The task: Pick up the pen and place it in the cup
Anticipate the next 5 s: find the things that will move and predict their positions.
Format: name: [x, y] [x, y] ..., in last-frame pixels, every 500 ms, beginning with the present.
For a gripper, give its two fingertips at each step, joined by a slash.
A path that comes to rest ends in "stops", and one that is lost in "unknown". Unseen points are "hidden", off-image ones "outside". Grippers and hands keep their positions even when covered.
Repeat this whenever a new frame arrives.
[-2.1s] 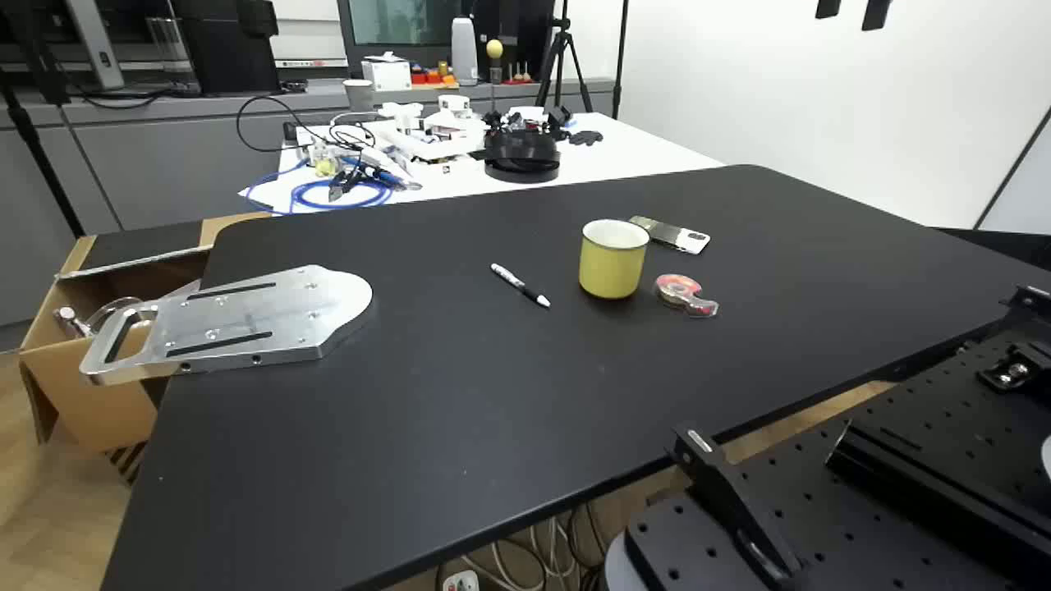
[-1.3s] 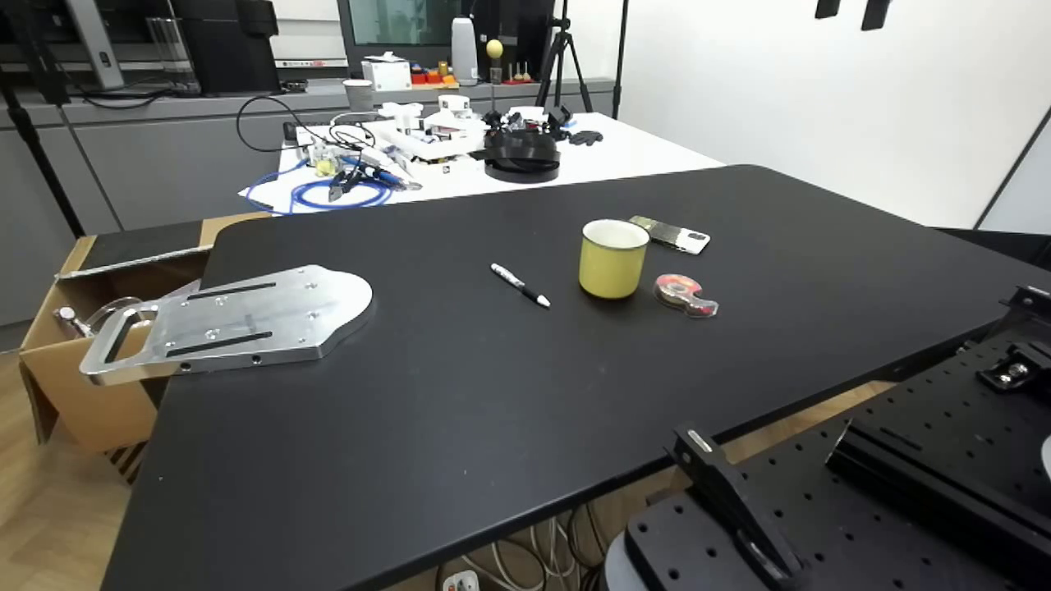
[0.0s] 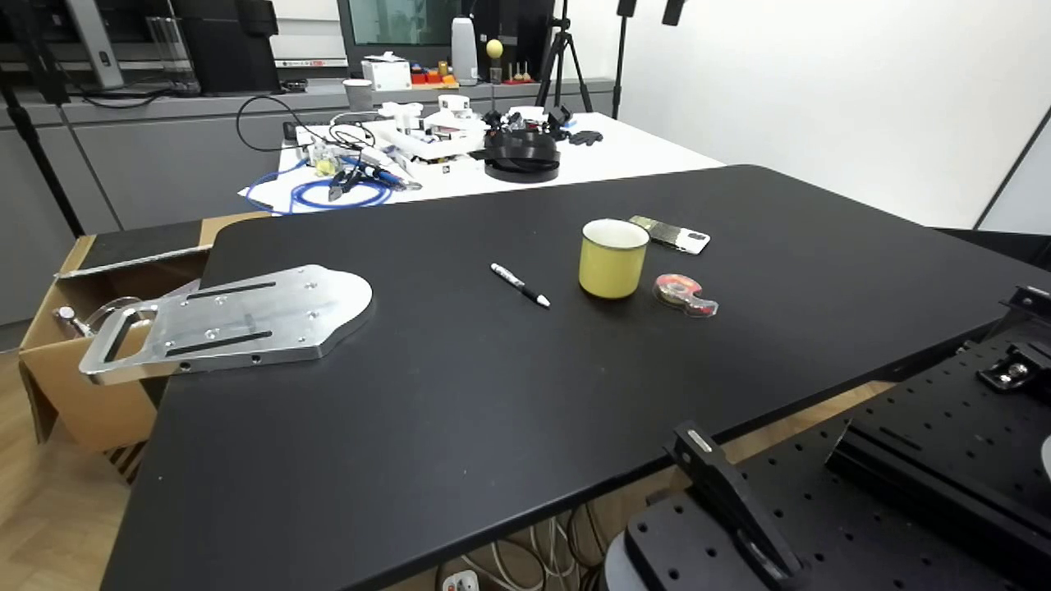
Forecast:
gripper: [667, 24]/[626, 16] [585, 44]/[536, 37] [579, 76]/[525, 72] [579, 82]/[526, 79] [579, 85]/[527, 83] [573, 142]/[523, 150] [558, 211]/[506, 224] [554, 244]/[502, 258] [557, 263]/[507, 277] [550, 270]/[500, 285] [534, 269]/[484, 284]

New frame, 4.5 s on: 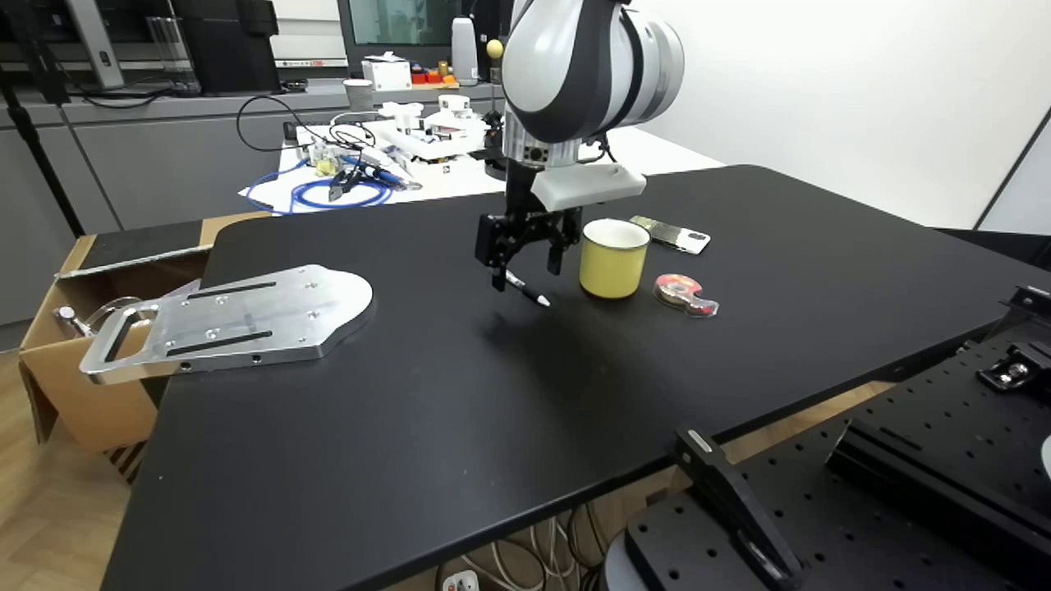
black and white pen: [519, 284] [519, 284] [519, 284] [516, 285] [508, 288] [504, 285] [510, 256] [517, 215] [536, 186] [571, 161] [622, 144]
gripper: [549, 271]/[499, 286] [533, 269]/[483, 284] [529, 278]/[479, 295] [532, 290]/[483, 308] [519, 296]/[492, 306] [511, 298]/[501, 302] [519, 264]/[509, 267] [525, 225]/[514, 226] [541, 193]/[530, 192] [580, 169]/[568, 168] [637, 148]/[624, 147]

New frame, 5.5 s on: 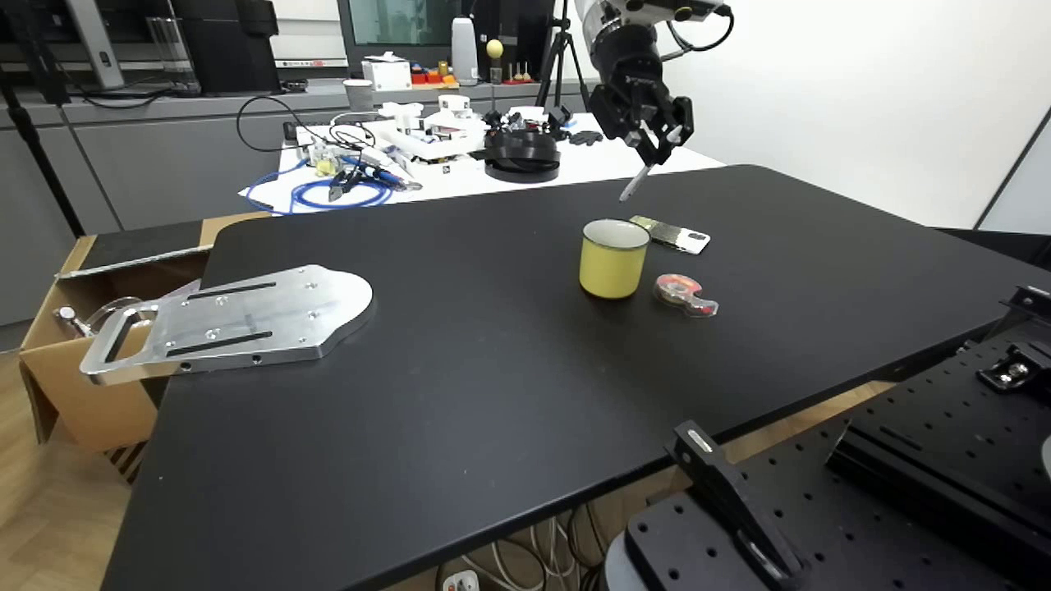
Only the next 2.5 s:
black and white pen: [650, 164] [649, 195] [639, 221] [625, 233] [624, 247] [624, 250]
gripper: [666, 166]/[652, 165] [665, 196]/[651, 195] [656, 221]/[642, 219] [637, 231]/[624, 229] [640, 229]/[607, 226] [630, 194]/[571, 184]

